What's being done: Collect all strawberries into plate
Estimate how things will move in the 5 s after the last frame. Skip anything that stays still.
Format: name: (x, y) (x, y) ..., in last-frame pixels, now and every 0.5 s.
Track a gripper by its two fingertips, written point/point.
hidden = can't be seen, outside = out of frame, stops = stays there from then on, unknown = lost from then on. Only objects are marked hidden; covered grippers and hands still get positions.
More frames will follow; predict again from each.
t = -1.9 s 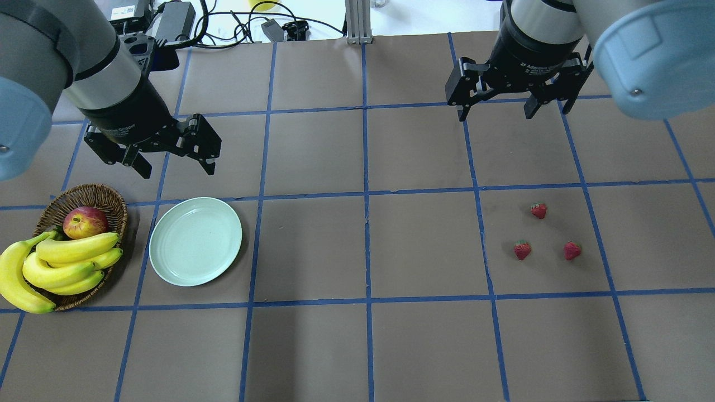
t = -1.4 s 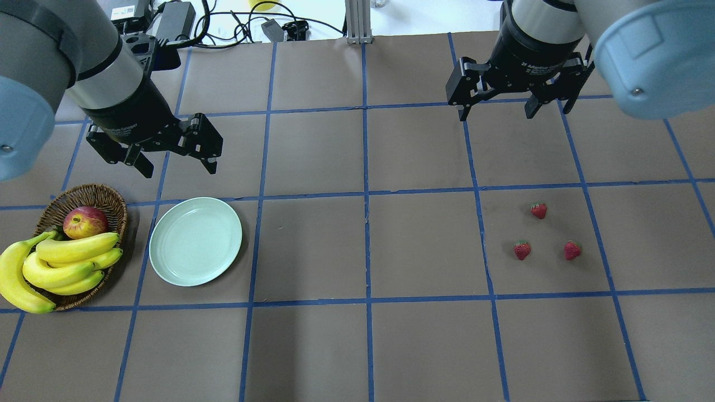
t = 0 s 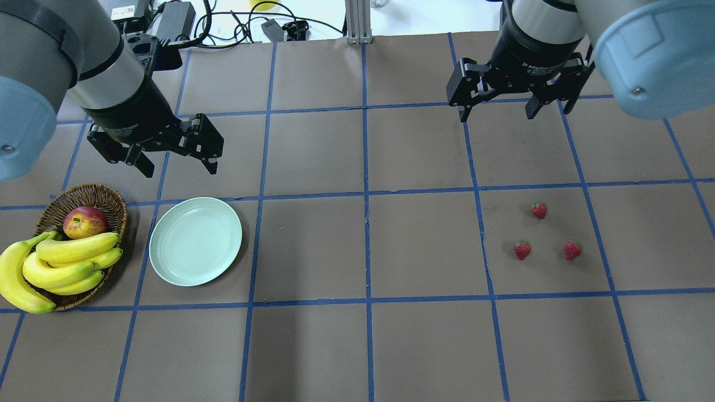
red strawberry: (538, 210) (538, 210) (538, 210) (538, 210) (538, 210) (538, 210) (536, 207) (520, 193) (472, 190) (395, 197) (366, 203)
robot's right gripper: (464, 116)/(526, 114) (471, 123)/(530, 122) (504, 132)/(554, 134) (521, 172)/(560, 176) (515, 196)/(548, 198) (518, 207)/(550, 207) (525, 210)/(546, 210) (529, 202)/(542, 201) (475, 186)/(488, 186) (397, 196)/(410, 196) (323, 205)/(337, 206)

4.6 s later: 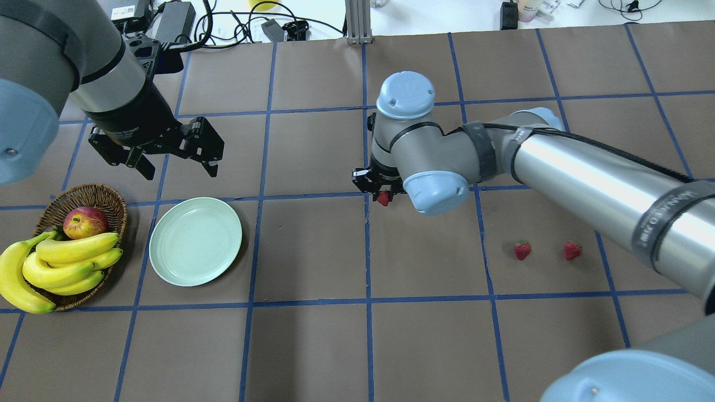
red strawberry: (383, 198) (362, 204) (341, 211) (321, 217) stops
robot's right gripper: (384, 196)/(398, 196) (319, 206)/(332, 208) (309, 214)/(322, 216) (304, 211)/(332, 215) (342, 189)/(373, 192) (429, 176)/(462, 182) (477, 203)/(510, 202) (499, 230)/(529, 228) (503, 244)/(531, 242) (511, 251)/(530, 251) (504, 245)/(518, 245)

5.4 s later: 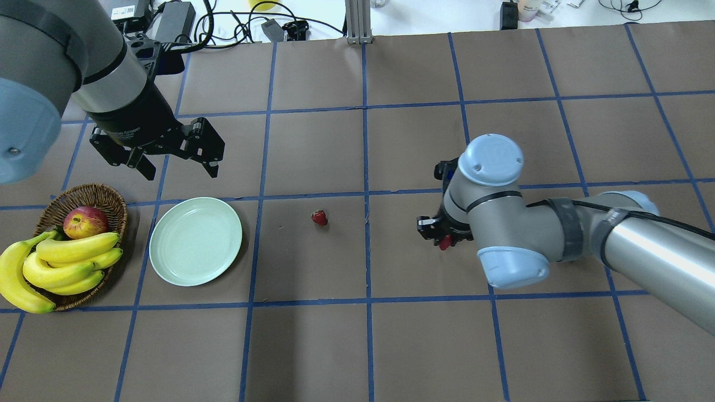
red strawberry: (445, 241) (363, 240) (351, 249) (344, 255) stops
robot's right gripper: (443, 242)/(457, 242) (356, 236)/(370, 236) (341, 247)/(355, 247) (336, 256)/(359, 255) (348, 243)/(389, 242) (425, 218)/(469, 217) (497, 212)/(541, 208) (553, 225)/(598, 228) (553, 250)/(590, 258) (554, 255)/(584, 261) (565, 254)/(578, 256)

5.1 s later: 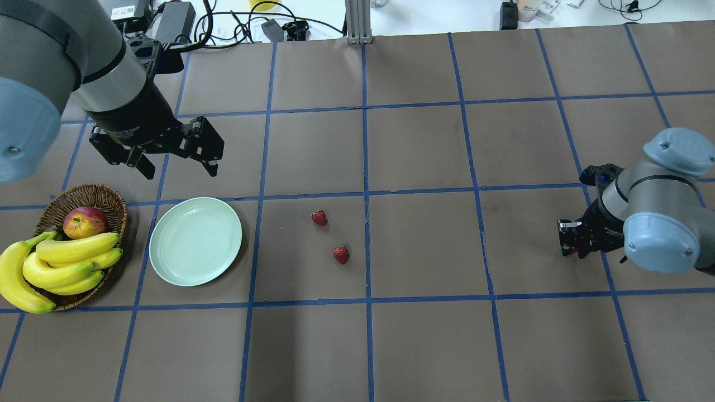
red strawberry: (574, 247) (512, 231) (417, 233) (319, 241) (302, 247) (289, 254) (285, 259) (287, 262) stops
robot's right gripper: (565, 253)/(578, 255) (508, 237)/(521, 237) (389, 242)/(402, 239) (314, 246)/(328, 244) (292, 257)/(306, 256) (282, 258)/(295, 258) (280, 263)/(293, 262) (282, 267)/(295, 265) (284, 270)/(298, 267) (270, 271)/(310, 262) (285, 249)/(330, 240)

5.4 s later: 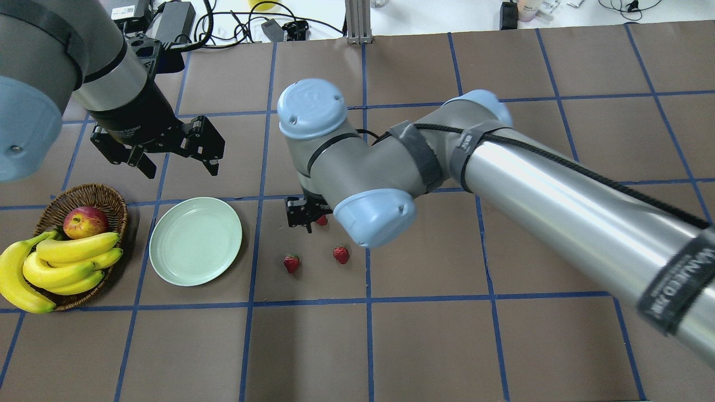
robot's left gripper: (158, 173)/(215, 170) (159, 170)/(215, 166) (169, 172)/(224, 164) (206, 193)/(257, 187) (237, 235)/(284, 233) (248, 258)/(292, 257) (256, 261)/(298, 259) (266, 264)/(303, 262) (279, 269)/(296, 269) (282, 259)/(289, 259) (253, 235)/(261, 235)
robot's right gripper: (346, 202)/(393, 195) (422, 158)/(474, 152) (445, 118)/(504, 111) (453, 124)/(514, 116) (451, 120)/(513, 113) (449, 114)/(512, 110) (444, 107)/(506, 106) (452, 102)/(513, 103) stops

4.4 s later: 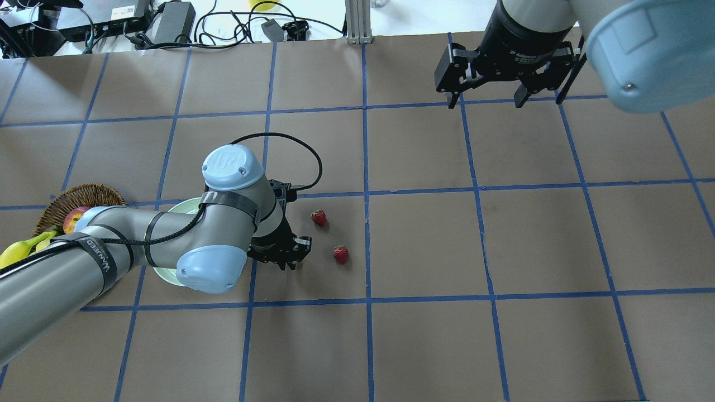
red strawberry: hidden hidden (288, 197) (288, 171) (292, 167) stops
robot's left gripper: (283, 262)/(290, 262) (259, 237)/(267, 237) (205, 232)/(205, 232) (192, 233)/(192, 233) (193, 233)/(193, 233) (196, 230)/(196, 230) (201, 209)/(231, 204) (237, 190)/(274, 174) (261, 184)/(293, 165) (270, 178)/(300, 157) (277, 179)/(301, 160)

